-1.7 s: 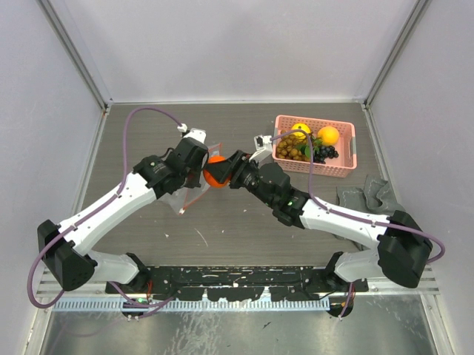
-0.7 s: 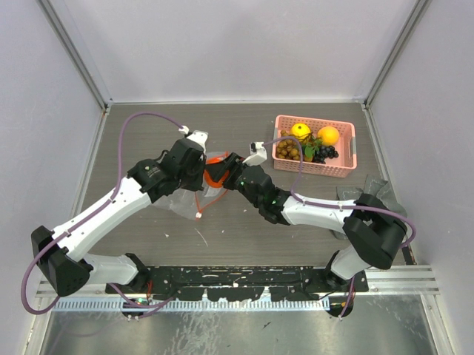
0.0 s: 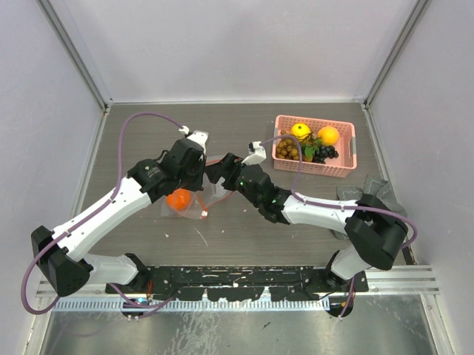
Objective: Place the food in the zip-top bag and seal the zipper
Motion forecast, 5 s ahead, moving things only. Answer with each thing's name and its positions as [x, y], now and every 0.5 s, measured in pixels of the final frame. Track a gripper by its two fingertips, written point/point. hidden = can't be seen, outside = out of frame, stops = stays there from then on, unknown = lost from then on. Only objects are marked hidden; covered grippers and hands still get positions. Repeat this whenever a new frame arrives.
deep orange tangerine: [179, 198] [179, 197] [180, 196] [179, 195] [179, 195] [177, 195] [176, 194] [178, 194] [183, 194] [188, 194] [190, 193]
yellow-orange fruit with leaf: [328, 136] [328, 136] [328, 136] [328, 136] [328, 136] [328, 136] hidden hidden [320, 131] [286, 147] [251, 162]
robot's right gripper: [205, 168]/[222, 173] [211, 164]/[231, 165] [255, 139]/[278, 142] [306, 121]/[329, 130] [324, 123]/[344, 135] [319, 133]/[338, 145] [321, 135]/[338, 146] [328, 124]/[346, 135] [320, 127]/[340, 136] [280, 144]/[302, 146] [244, 168]/[263, 163]

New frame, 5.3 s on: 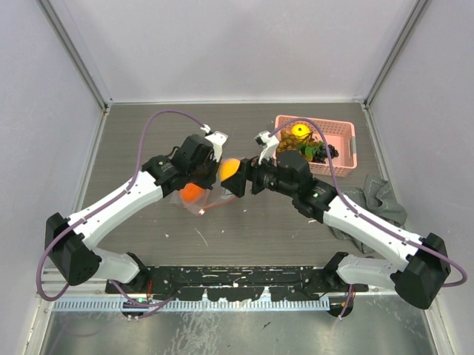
deep orange tangerine: [191, 192] [195, 191] [195, 195] [194, 198] [193, 199] [196, 197] [199, 196] [202, 195] [201, 195] [199, 196] [197, 196]
yellow-orange fruit with leaf: [232, 172] [229, 173] [231, 171] [228, 174] [213, 191] [215, 188] [216, 185] [218, 182] [216, 182] stops
robot's left gripper: [214, 179]/[215, 179] [213, 179]/[214, 179] [215, 180]/[216, 181] [215, 181]/[216, 181] [213, 181]/[214, 181] [212, 181]/[213, 181] [212, 181]/[213, 182] [206, 177]/[207, 178] [205, 176]/[206, 176] stops
robot's right gripper: [223, 182]/[240, 174] [221, 184]/[238, 178] [221, 176]/[240, 174] [220, 173]/[241, 174] [222, 173]/[243, 174] [236, 181]/[255, 180] [239, 192]/[240, 192] [237, 180]/[237, 180] [239, 179]/[240, 179] [240, 169]/[253, 166] [298, 133]/[318, 136]

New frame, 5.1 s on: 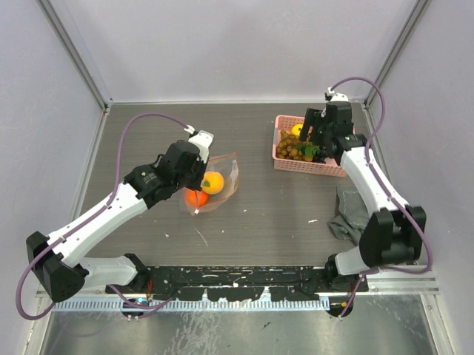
yellow lemon: [300, 132] [300, 132] [301, 132] [303, 130] [309, 128] [312, 126] [292, 132] [252, 152] [229, 169] [226, 172] [214, 185]
robot's right gripper: [301, 134]/[321, 137] [300, 116]/[322, 121] [292, 133]/[313, 138] [291, 136]/[309, 140] [298, 130]/[318, 134] [304, 126]/[325, 130] [278, 133]/[301, 133] [242, 159]/[263, 151] [218, 182]/[235, 167] [216, 184]/[234, 171] [216, 179]/[236, 168]

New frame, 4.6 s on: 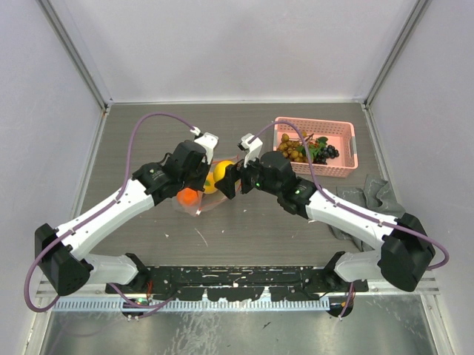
clear zip-top bag: [207, 186] [208, 187] [210, 187] [215, 181] [221, 175] [217, 176] [209, 176] [209, 181] [210, 184] stops
deep orange tangerine: [188, 195] [191, 194] [193, 193] [205, 189] [217, 184] [205, 189] [193, 191] stops
yellow-orange fruit with leaf: [208, 183] [212, 184] [215, 184] [221, 176] [227, 168] [218, 171] [210, 171] [212, 176] [214, 180] stops
yellow lemon: [226, 172] [211, 189] [202, 200] [211, 195] [222, 190] [215, 191] [208, 191] [205, 195] stops
robot's left gripper: [203, 178]/[204, 178] [204, 178]/[205, 178] [205, 176]/[206, 176] [206, 176]/[207, 176] [201, 170]/[202, 170] [197, 165]/[198, 165] [196, 169]/[197, 169] [195, 170]/[196, 170] [200, 170]/[200, 170] stops
robot's right gripper: [216, 184]/[234, 171] [216, 179]/[236, 168] [228, 175]/[248, 169] [242, 183]/[244, 182] [245, 152]/[246, 152] [245, 162]/[251, 160] [258, 155]/[268, 154] [314, 143]/[324, 146] [325, 143]/[333, 148] [316, 147]/[322, 152] [320, 146]/[320, 146]

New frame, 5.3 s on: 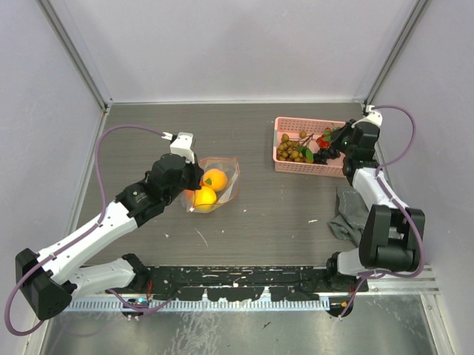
deep orange tangerine: [195, 191] [195, 191] [195, 191] [195, 191] [195, 191] [195, 192] [197, 196] [187, 197] [193, 195] [203, 192] [212, 189]
yellow-orange fruit with leaf: [215, 180] [215, 180] [215, 180] [215, 180] [215, 180] [215, 180] [218, 183] [210, 185] [212, 181] [216, 175] [220, 169]
red cherry bunch with leaves: [324, 139] [310, 139] [279, 152] [237, 167] [227, 176] [224, 177] [218, 173] [211, 181] [212, 178] [214, 174] [215, 170]
robot's left gripper: [201, 170]/[202, 170] [201, 170]/[202, 170] [202, 170]/[202, 170] [203, 171]/[203, 171] [203, 171]/[203, 171] [205, 173]/[206, 173] [211, 175]/[212, 175] [208, 172]/[209, 172] [202, 168]/[203, 168] stops
robot's right gripper: [334, 134]/[334, 134] [323, 134]/[323, 134] [288, 147]/[288, 147] [251, 160]/[251, 160] [227, 173]/[227, 173] [227, 174]/[227, 174] [222, 165]/[222, 165] [210, 171]/[212, 171] [209, 171]/[220, 170] [228, 174]/[241, 171] [234, 182]/[238, 181]

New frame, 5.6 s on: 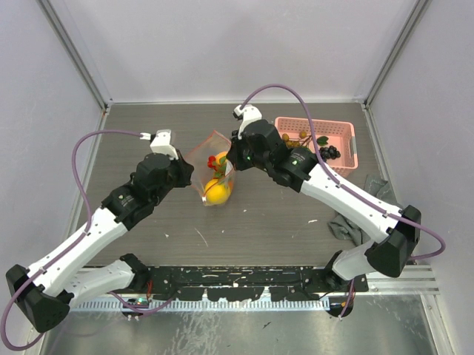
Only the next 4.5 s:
clear zip-top bag: [213, 169] [210, 173] [209, 173] [206, 175] stops
yellow-orange fruit with leaf: [224, 163] [214, 166] [213, 165] [212, 169] [211, 172] stops
yellow lemon: [217, 192] [211, 196] [212, 196] [209, 199] [207, 200] stops
red cherry bunch with leaves: [217, 166] [208, 172] [206, 175] [204, 178] stops
robot's right gripper: [229, 156]/[229, 156] [233, 162]/[233, 162] [233, 156]/[233, 156] [229, 160]/[233, 159] [234, 151]/[249, 146] [298, 129]/[321, 133] [319, 134]/[341, 146] [319, 146]/[337, 159] [326, 152]/[331, 155] [334, 140]/[335, 141]

